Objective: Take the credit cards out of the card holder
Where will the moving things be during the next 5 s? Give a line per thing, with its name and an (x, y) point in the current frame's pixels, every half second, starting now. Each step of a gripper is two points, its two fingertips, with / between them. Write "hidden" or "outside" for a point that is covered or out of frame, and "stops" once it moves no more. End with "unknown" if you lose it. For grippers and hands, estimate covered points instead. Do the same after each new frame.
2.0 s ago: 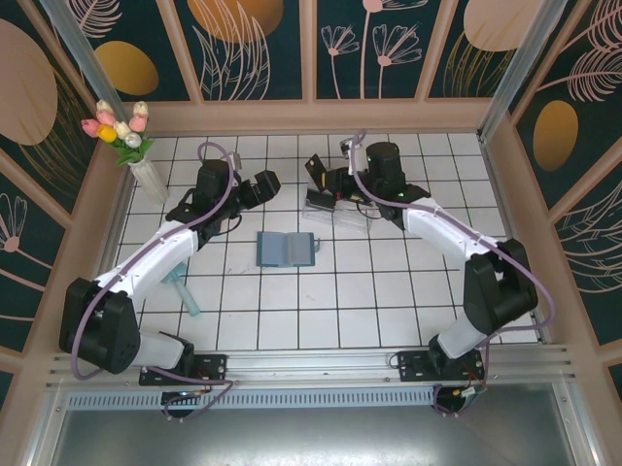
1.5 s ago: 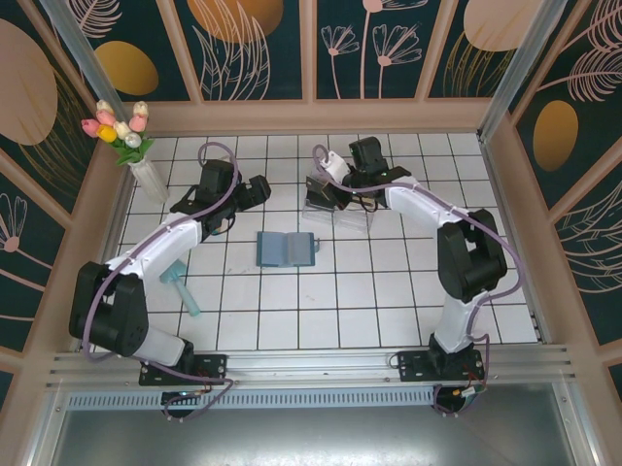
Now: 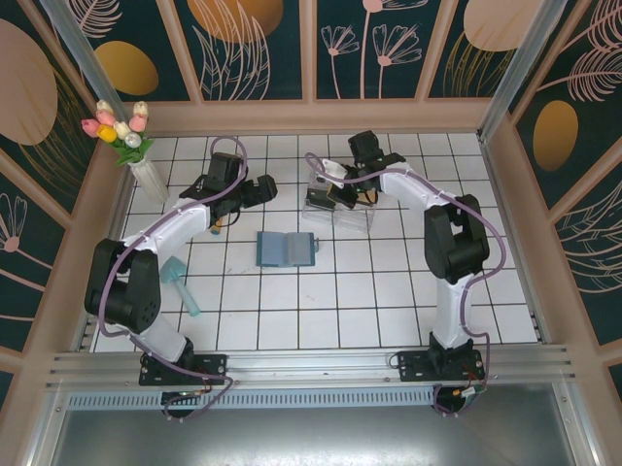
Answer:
left gripper: (273, 194)/(271, 190) (274, 195)/(272, 191) (274, 195)/(272, 191) (272, 210)/(270, 206) (262, 233)/(261, 229) (260, 243)/(259, 239) (260, 247)/(259, 243) stops
right gripper: (326, 195)/(328, 191) (325, 194)/(327, 190) (326, 193)/(330, 185) (318, 183)/(323, 176) (298, 217)/(300, 210) (295, 241)/(296, 234) (296, 245)/(297, 239) (296, 245)/(297, 239) (290, 242)/(292, 237) stops

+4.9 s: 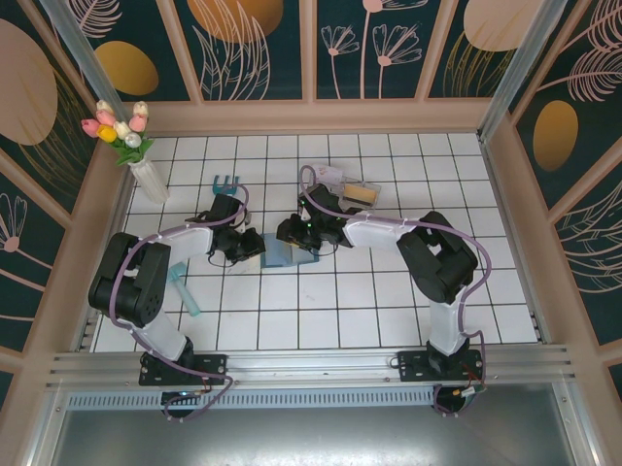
blue card holder: (289, 249) (289, 248) (290, 248) (291, 248) (302, 248) (308, 249) stops
gold credit card: hidden hidden (287, 245) (286, 245) (294, 247) stops
left gripper: (263, 250)/(262, 247) (263, 250)/(262, 247) (263, 250)/(262, 247) (263, 250)/(262, 247) (263, 250)/(262, 247) (266, 247)/(265, 243) (275, 242)/(274, 238) (283, 245)/(282, 241) stops
right gripper: (286, 243)/(288, 239) (285, 244)/(287, 240) (284, 245)/(286, 241) (290, 245)/(292, 241) (303, 242)/(304, 237) (312, 239)/(313, 234) (310, 233)/(311, 226) (305, 232)/(306, 224) (307, 242)/(308, 235) (308, 245)/(309, 239) (308, 247)/(309, 242)

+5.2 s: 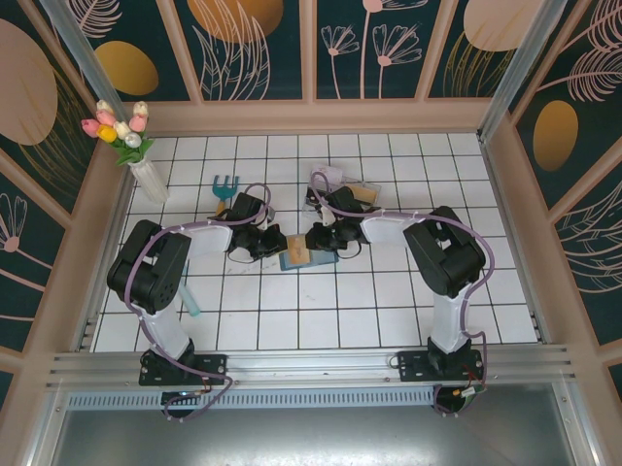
gold credit card: (298, 249) (297, 250) (303, 250) (309, 249) (311, 238) (312, 221) (312, 204) (309, 192) (307, 182) (307, 182) (322, 180)
left gripper: (285, 249)/(284, 245) (285, 249)/(284, 245) (285, 247)/(284, 243) (285, 246)/(284, 242) (290, 233)/(290, 229) (299, 213)/(299, 208) (308, 192)/(309, 187) (305, 183)/(306, 178) (302, 175)/(303, 170) (301, 175)/(302, 170) (295, 181)/(296, 176)
right gripper: (308, 248)/(309, 243) (306, 249)/(307, 245) (312, 247)/(312, 243) (317, 246)/(318, 242) (320, 236)/(320, 232) (320, 219)/(320, 215) (321, 202)/(321, 198) (319, 192)/(317, 185) (317, 183)/(314, 174) (314, 182)/(311, 175) (326, 179)/(324, 173)

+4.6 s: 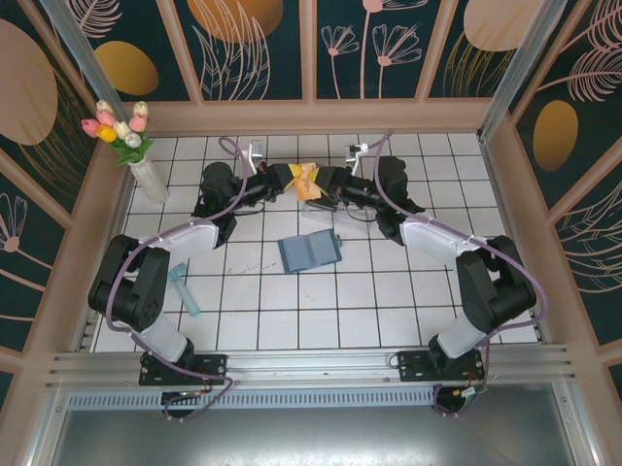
gold credit card: (307, 182) (326, 179) (345, 177) (360, 179) (361, 190) (360, 191) (359, 193) stops
left gripper: (301, 175)/(302, 170) (294, 182)/(294, 178) (287, 190)/(286, 186) (281, 196)/(279, 193) (281, 198)/(279, 195) (281, 199)/(279, 195) (281, 199)/(279, 195) (281, 200)/(280, 196) (281, 201)/(279, 197) (280, 202)/(278, 198) (281, 213)/(280, 209)
right gripper: (314, 182)/(310, 175) (329, 179)/(328, 173) (344, 176)/(345, 171) (357, 176)/(360, 173) (356, 187)/(359, 183) (356, 188)/(359, 184) (355, 191)/(358, 188) (354, 192)/(357, 188) (350, 189)/(353, 184) (343, 184)/(348, 176) (336, 195)/(341, 186)

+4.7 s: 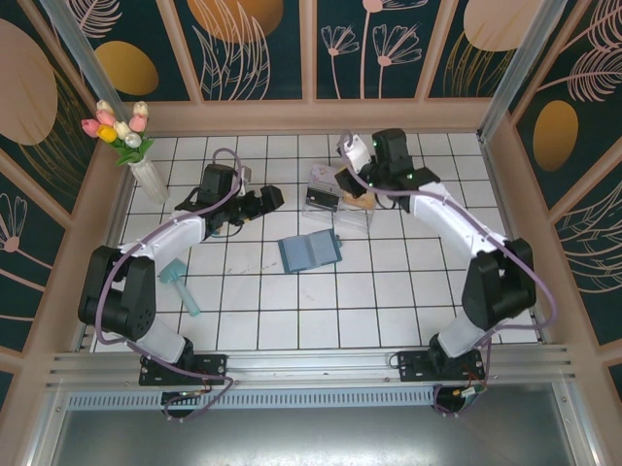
left gripper: (280, 203)/(278, 199) (281, 219)/(282, 215) (282, 236)/(286, 231) (284, 252)/(290, 247) (285, 252)/(290, 247) (287, 251)/(290, 248) (284, 247)/(287, 243) (283, 234)/(286, 230) (215, 196)/(253, 190) (162, 187)/(220, 178) (150, 217)/(199, 201)
right gripper: (340, 183)/(346, 173) (333, 204)/(338, 195) (327, 225)/(329, 217) (320, 247)/(321, 240) (315, 248)/(316, 242) (310, 249)/(311, 244) (305, 250)/(306, 245) (302, 238)/(302, 231) (366, 192)/(402, 203) (419, 173)/(477, 199) (424, 205)/(473, 225)

